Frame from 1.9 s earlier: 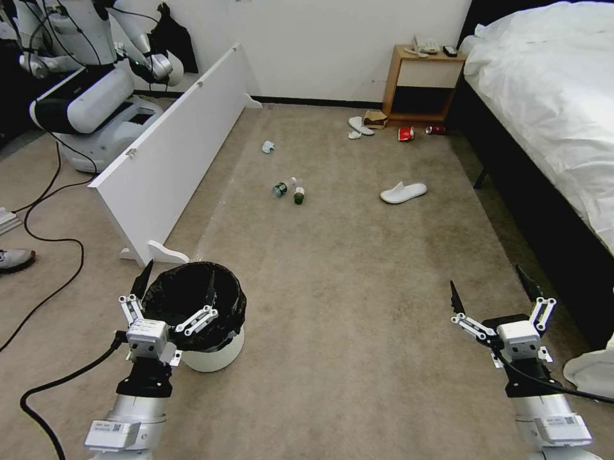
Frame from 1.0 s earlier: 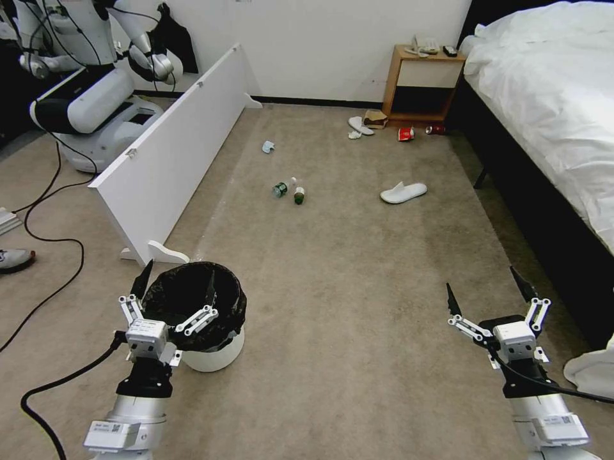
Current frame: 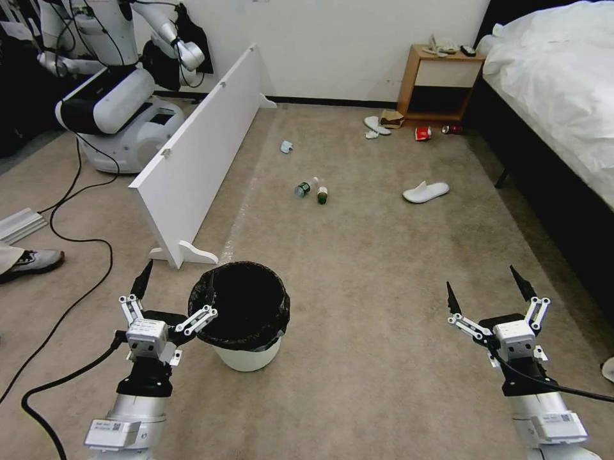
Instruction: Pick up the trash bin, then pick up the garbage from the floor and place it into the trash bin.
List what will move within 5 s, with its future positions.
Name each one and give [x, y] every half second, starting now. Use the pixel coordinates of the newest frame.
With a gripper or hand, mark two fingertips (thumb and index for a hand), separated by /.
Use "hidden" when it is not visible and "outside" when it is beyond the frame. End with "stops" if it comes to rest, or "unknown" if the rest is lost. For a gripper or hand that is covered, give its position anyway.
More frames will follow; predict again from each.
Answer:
white trash bin with black liner: [240, 314] [240, 314] [238, 325] [235, 338] [234, 345] stops
robot's left gripper: [151, 268]/[214, 277] [153, 270]/[215, 279] [153, 270]/[214, 279] [150, 269]/[212, 278] [149, 270]/[211, 278] [131, 254]/[191, 257] [133, 268]/[185, 267] [160, 297]/[206, 292] [158, 299]/[202, 290] [146, 307]/[190, 295] [148, 328]/[190, 314]
robot's right gripper: [512, 272]/[449, 287] [513, 273]/[450, 286] [512, 273]/[449, 287] [512, 272]/[449, 285] [511, 272]/[448, 285] [510, 276]/[448, 288] [504, 284]/[444, 296] [496, 289]/[440, 301] [487, 295]/[434, 307] [483, 297]/[432, 307] [479, 298]/[429, 306]

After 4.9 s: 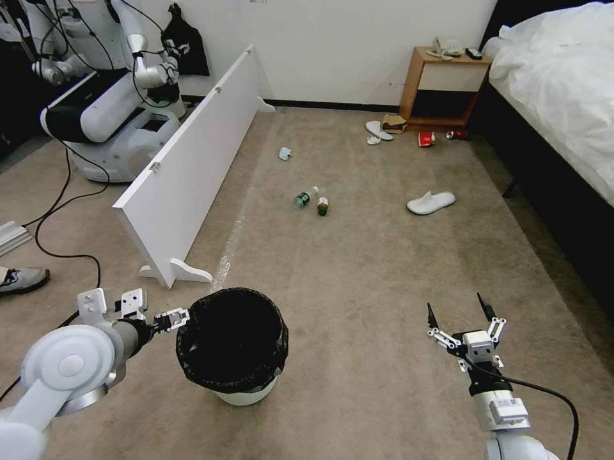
white trash bin with black liner: [234, 345] [234, 345] [234, 345] [234, 345] [233, 345] [234, 345] [236, 346] [239, 345] [241, 342] [243, 330] [244, 318]
robot's left gripper: [147, 324]/[190, 311] [156, 336]/[196, 321] [159, 338]/[197, 321] [174, 341]/[211, 325] [178, 345]/[214, 328] [185, 345]/[211, 332] [199, 346]/[205, 343] [203, 343]/[204, 342] [207, 342]/[208, 342] [214, 334]/[215, 334] [204, 312]/[205, 312]
robot's right gripper: [479, 298]/[429, 307] [477, 299]/[428, 308] [477, 300]/[428, 308] [481, 299]/[433, 306] [482, 299]/[433, 305] [484, 299]/[435, 305] [488, 297]/[438, 301] stops

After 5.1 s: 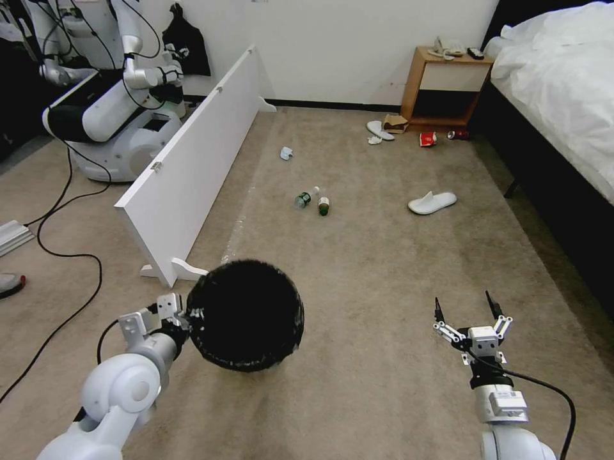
white trash bin with black liner: [245, 315] [257, 308] [266, 312] [266, 318] stops
clear bottle with green cap: [323, 204] [323, 204] [323, 204] [323, 204] [323, 204] [323, 204] [323, 205] [323, 208] [324, 213] [324, 219] [325, 227]
human hand: outside outside [26, 204]/[36, 211] [38, 214]/[47, 222] [44, 220]/[51, 230] [45, 221]/[51, 232] [48, 222]/[53, 232] [47, 224]/[48, 236] [42, 230]/[41, 244] [33, 239]/[31, 254] [20, 253]/[19, 270]
robot's left gripper: [203, 306]/[204, 306] [208, 297]/[209, 297] [215, 298]/[216, 297] [215, 302]/[216, 302] stops

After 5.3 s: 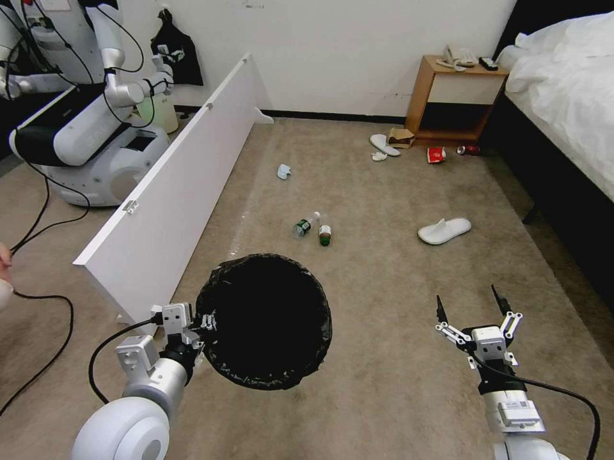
clear bottle with green cap: [325, 232] [327, 245] [329, 258] [330, 274] [333, 291] [335, 308] [337, 327] [339, 342] [339, 344] [340, 355] [344, 379]

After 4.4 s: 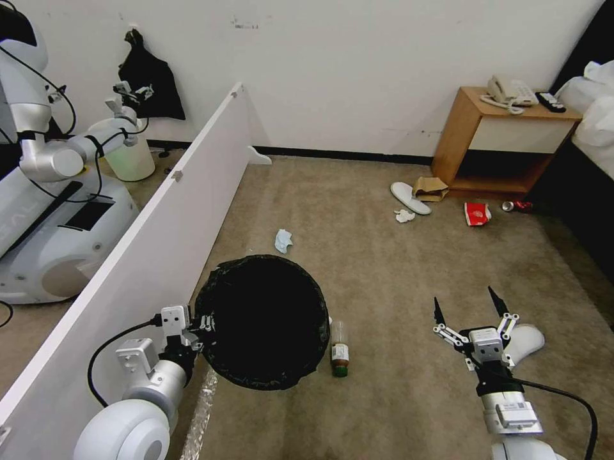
white trash bin with black liner: [262, 322] [262, 322] [263, 321] [263, 321] [263, 319] [259, 319] [260, 318] [258, 323] [254, 323] [249, 322] [245, 321]
clear bottle with green cap: [340, 350] [343, 374] [346, 398] [348, 416] stops
robot's right gripper: [490, 291]/[436, 301] [489, 292]/[435, 302] [488, 293]/[435, 302] [487, 295]/[433, 304] [457, 316]/[411, 323] [478, 323]/[433, 326] [480, 325]/[438, 331] [431, 325]/[394, 334] [418, 336]/[382, 348] [374, 334]/[339, 339] [345, 356]/[309, 354]

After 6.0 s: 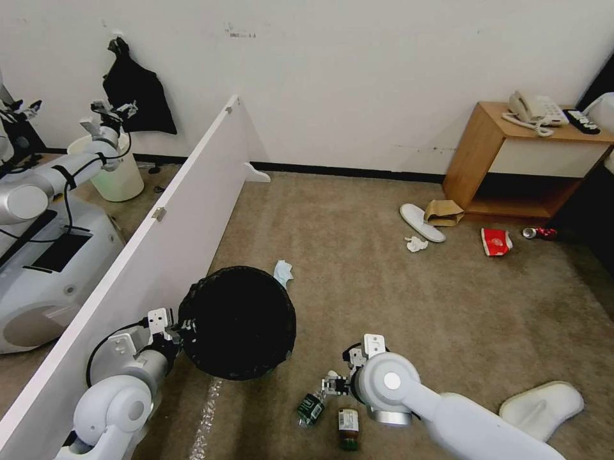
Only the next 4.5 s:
white trash bin with black liner: [237, 323] [236, 325] [234, 326] [233, 328] [234, 331] [235, 333] [236, 335] stops
robot's left gripper: [195, 315]/[196, 315] [195, 316]/[196, 316] [192, 317]/[193, 317] [191, 319]/[192, 319] [193, 320]/[194, 320] [193, 322]/[194, 322] [194, 325]/[195, 325] stops
robot's right gripper: [365, 389]/[326, 385] [370, 404]/[330, 400] [372, 411]/[332, 406] [373, 413]/[335, 408] [376, 418]/[337, 413] [377, 420]/[339, 415] [371, 419]/[333, 414] [367, 416]/[330, 412] [377, 414]/[340, 409] [383, 414]/[347, 409]

